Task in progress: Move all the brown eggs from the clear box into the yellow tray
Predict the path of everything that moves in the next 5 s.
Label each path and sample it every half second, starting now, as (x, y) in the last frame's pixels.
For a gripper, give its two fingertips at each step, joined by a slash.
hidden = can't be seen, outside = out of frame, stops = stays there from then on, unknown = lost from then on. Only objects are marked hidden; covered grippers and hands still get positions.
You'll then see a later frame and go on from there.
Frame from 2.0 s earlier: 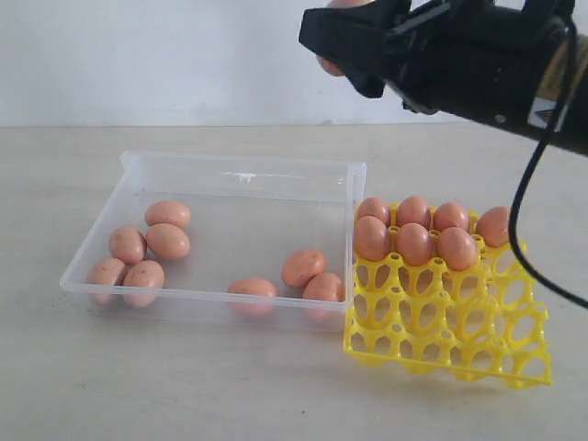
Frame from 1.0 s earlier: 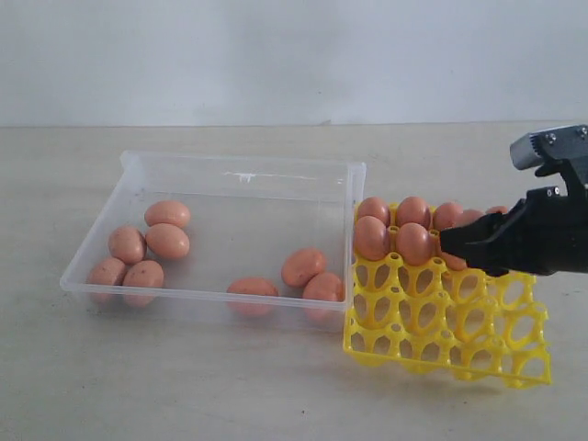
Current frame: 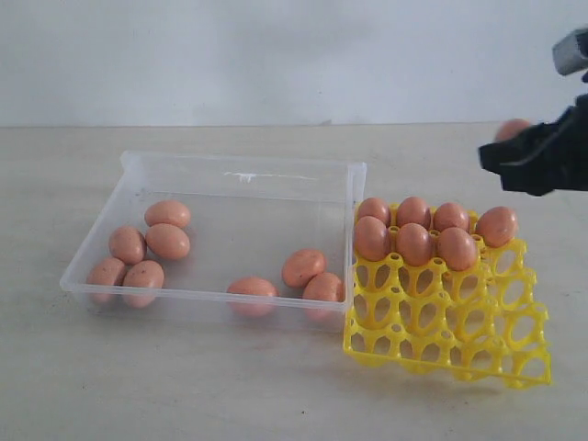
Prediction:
brown egg: (514, 141) (503, 210) (503, 242) (506, 245) (506, 246) (506, 246) (502, 251) hidden (502, 254) stops
robot's right gripper: (487, 154)/(530, 138) (494, 210)/(538, 193) (471, 264)/(510, 255) (488, 245)/(530, 236) (485, 253)/(525, 241) (481, 254)/(520, 244) (476, 254)/(522, 242) (473, 234)/(521, 224) (487, 177)/(538, 172) (449, 51)/(449, 51) (262, 173)/(262, 173)

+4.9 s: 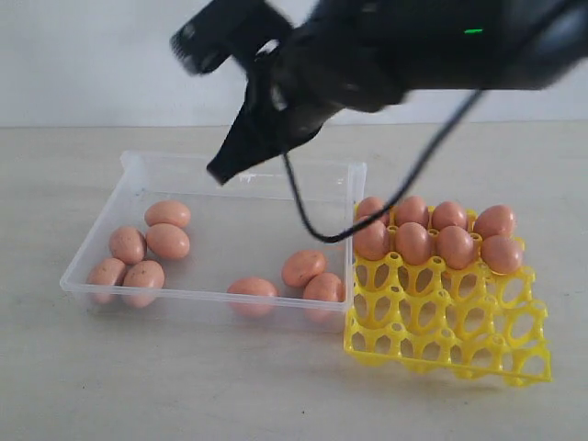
brown egg: (167, 215) (167, 215) hidden hidden (130, 144) (245, 155) (342, 179) (371, 216) (383, 245) (381, 243) (371, 250)
brown egg: (168, 242) (168, 242) (169, 242) (180, 244) (194, 233) (231, 231) (271, 235) (300, 238) (317, 239) stops
robot's right gripper: (267, 133)/(267, 133) (137, 216)/(171, 191) (141, 229)/(184, 200) (159, 252)/(191, 232) (138, 191)/(177, 176) (267, 138)/(309, 138) (329, 198)/(351, 189) (370, 267)/(395, 247) (350, 261)/(374, 245) (356, 257)/(380, 241) (344, 263)/(369, 245)

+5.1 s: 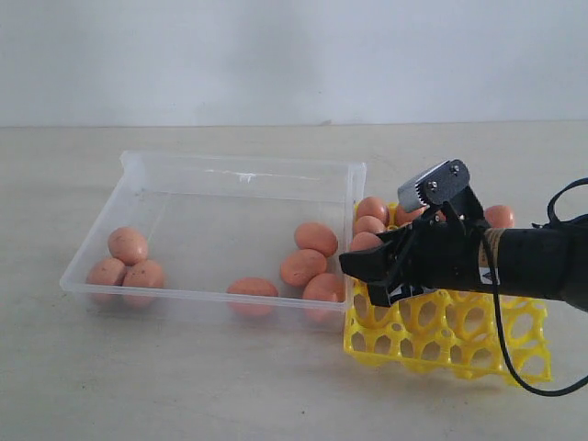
brown egg: (367, 253) (368, 250) (371, 255) (372, 259) (372, 262) (372, 262) (373, 262) (376, 263) stops
brown egg: (316, 240) (316, 240) (316, 240) (316, 240) (316, 240) (316, 240) (317, 240) (321, 238) (332, 224) stops
brown egg: (303, 267) (303, 267) (303, 267) (303, 267) (303, 267) (303, 267) (303, 267) (301, 264) (300, 239) (268, 215) (286, 139)
brown egg: (143, 283) (143, 283) (143, 283) (143, 283) (143, 283) (143, 283) (144, 283) (148, 284) (155, 286) stops
robot's right gripper: (343, 264)/(368, 246) (345, 259)/(371, 242) (341, 259)/(377, 238) (321, 118)/(360, 109) (237, 106)/(237, 106) (240, 246)/(246, 239) (275, 254)/(291, 213) (307, 285)/(308, 245) (302, 260)/(307, 229) (272, 251)/(289, 225) (233, 178)/(272, 176)

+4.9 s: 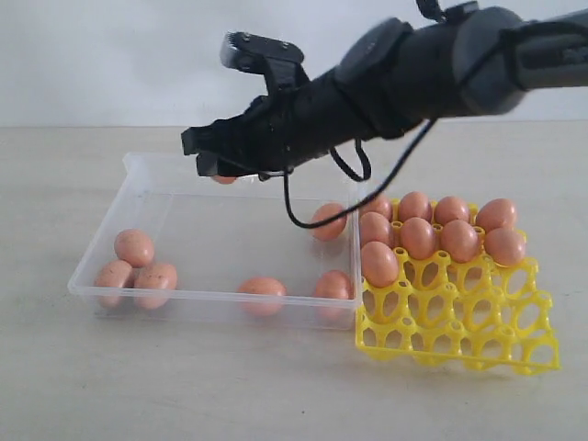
brown egg: (329, 222) (332, 223) (309, 234) (288, 261) (283, 269) stops
brown egg: (226, 165) (524, 35) (522, 24) (477, 102) (437, 221) (434, 237) (429, 244) (426, 257) (423, 268) stops
robot's right gripper: (203, 168)/(241, 168) (522, 45)/(586, 26) (506, 34)/(557, 34) (387, 24)/(408, 43) (415, 246)/(435, 243) (418, 252)/(448, 233) (415, 268)/(445, 252) (410, 268)/(447, 246) (405, 209)/(443, 203) (358, 140)/(358, 140) (222, 214)/(223, 213)

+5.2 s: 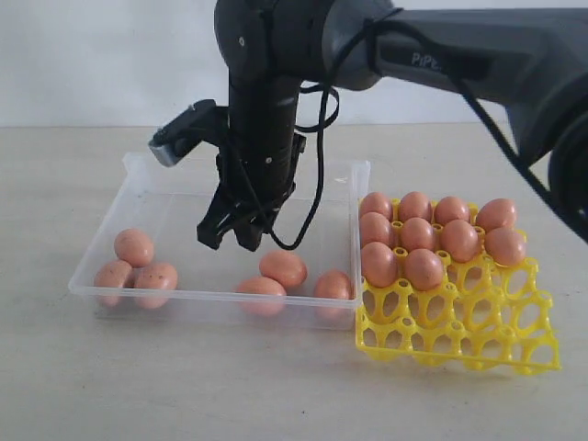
clear plastic box: (227, 238) (227, 238) (227, 238) (227, 238) (227, 238) (237, 248) (252, 263) stops
yellow egg tray: (451, 287) (451, 287) (451, 287) (451, 287) (451, 287) (465, 289) (485, 292) stops
brown egg: (505, 246) (505, 246) (505, 246) (505, 246) (505, 246) (515, 245) (528, 244) stops
brown egg: (379, 264) (379, 264) (379, 264) (379, 264) (379, 264) (392, 268) (412, 275) stops
brown egg: (283, 269) (283, 269) (303, 265) (323, 261) (327, 260) hidden hidden (314, 216) (422, 137) (549, 134) (479, 194)
brown egg: (424, 269) (424, 269) (424, 269) (424, 269) (424, 269) (437, 271) (456, 275) stops
brown egg: (134, 248) (134, 248) (134, 248) (134, 248) (134, 248) (163, 259) (206, 277) (211, 295) stops
brown egg: (114, 283) (114, 283) (114, 283) (114, 283) (114, 283) (130, 297) (155, 319) (159, 324) stops
brown egg: (155, 286) (155, 286) (155, 286) (155, 286) (155, 286) (179, 296) (216, 313) (233, 321) stops
brown egg: (261, 296) (261, 296) (261, 296) (261, 296) (261, 296) (271, 304) (286, 316) (288, 322) stops
brown egg: (333, 294) (333, 294) (333, 294) (333, 294) (333, 294) (346, 303) (366, 316) stops
brown egg: (496, 218) (496, 218) (496, 218) (496, 218) (496, 218) (503, 217) (513, 215) (513, 215) (513, 215) (513, 215) hidden
brown egg: (459, 241) (459, 241) (459, 241) (459, 241) (459, 241) (470, 241) (484, 242) stops
robot's right gripper: (246, 248)/(261, 229) (262, 270)/(291, 233) (268, 265)/(304, 241) (270, 278)/(306, 254) (270, 249)/(295, 216) (318, 299)/(334, 262) (340, 310)/(352, 279) (269, 209)/(301, 192) (403, 154)/(450, 145) (497, 101)/(527, 105) (448, 215)/(473, 210)

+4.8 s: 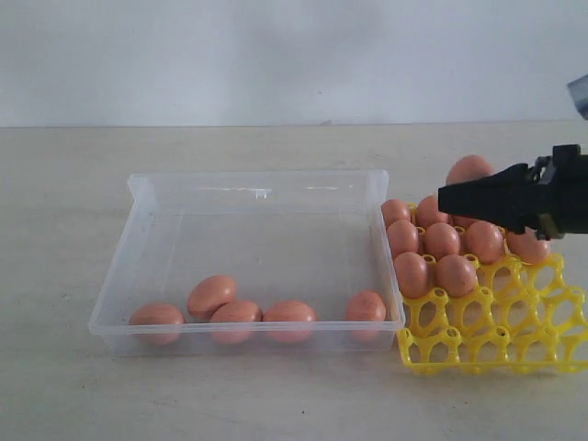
clear plastic box: (252, 263) (252, 263) (252, 263) (250, 263) (248, 263) (248, 263) (247, 263) (235, 262) (219, 261) stops
yellow egg tray: (485, 292) (485, 292) (485, 292) (483, 292) (481, 291) (481, 291) (481, 291) (468, 294) (451, 294) stops
brown egg: (528, 244) (528, 244) hidden (527, 243) (526, 243) (526, 243) (525, 244) (513, 247) (498, 249) stops
brown egg: (412, 275) (412, 275) (412, 275) (410, 275) (407, 274) (407, 274) (406, 274) (393, 276) (375, 276) stops
brown egg: (472, 186) (492, 212) (508, 230) (500, 254) (491, 269) (495, 269) (494, 269) (482, 273) (464, 273) stops
brown egg: (456, 275) (456, 275) (456, 275) (452, 274) (448, 273) (449, 273) (448, 273) (435, 276) (416, 276) stops
brown egg: (211, 296) (211, 296) (211, 296) (211, 296) (209, 296) (209, 296) (208, 296) (196, 294) (173, 292) (176, 292) (178, 293)
brown egg: (157, 324) (157, 324) (157, 324) (156, 323) (153, 323) (153, 323) (153, 323) (139, 319) (117, 316) stops
brown egg: (235, 322) (235, 322) (235, 322) (234, 322) (231, 322) (231, 322) (231, 322) (216, 320) (196, 316) stops
brown egg: (289, 322) (289, 322) (289, 322) (288, 322) (286, 322) (286, 322) (285, 322) (270, 321) (247, 320) stops
brown egg: (366, 316) (366, 316) (366, 316) (365, 316) (362, 316) (362, 316) (361, 316) (346, 317) (299, 309) stops
brown egg: hidden hidden (513, 215) (512, 214) (510, 214) (510, 214) (509, 214) (501, 217) (486, 219) stops
brown egg: (484, 242) (484, 242) (484, 242) (481, 241) (481, 240) (481, 240) (480, 240) (469, 242) (453, 243) stops
robot's right gripper: (439, 198)/(458, 197) (464, 231)/(493, 224) (482, 249)/(513, 239) (474, 269)/(504, 263) (467, 270)/(504, 264) (494, 209)/(539, 201) outside (543, 284)/(543, 284) (517, 154)/(517, 154) (341, 114)/(341, 114) (286, 191)/(286, 191)

